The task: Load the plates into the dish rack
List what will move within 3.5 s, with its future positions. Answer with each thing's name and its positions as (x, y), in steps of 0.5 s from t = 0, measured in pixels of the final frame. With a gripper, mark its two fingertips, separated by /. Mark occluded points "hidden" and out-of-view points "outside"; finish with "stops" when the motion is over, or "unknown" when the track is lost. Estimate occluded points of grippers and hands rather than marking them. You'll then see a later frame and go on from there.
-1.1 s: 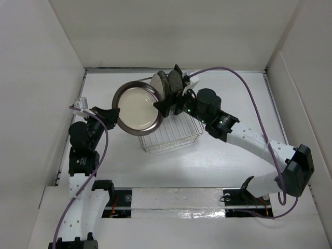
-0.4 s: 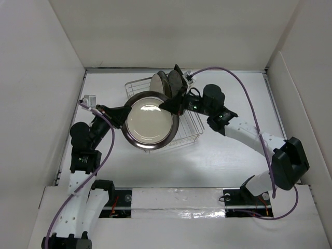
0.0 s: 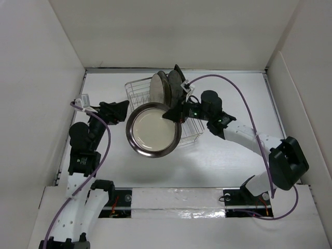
cream plate with dark metallic rim: (154, 130) (157, 84) (154, 90) (151, 92) (148, 95) (147, 96) (145, 97) (144, 97)
robot's left gripper: (115, 102)/(127, 100) (106, 103)/(120, 99) stops
robot's right gripper: (163, 114)/(163, 114) (170, 74)/(170, 74) (161, 77)/(161, 77) (157, 82)/(157, 82) (154, 85)/(155, 85) (148, 87)/(151, 86) (142, 93)/(148, 91) (142, 91)/(160, 87)

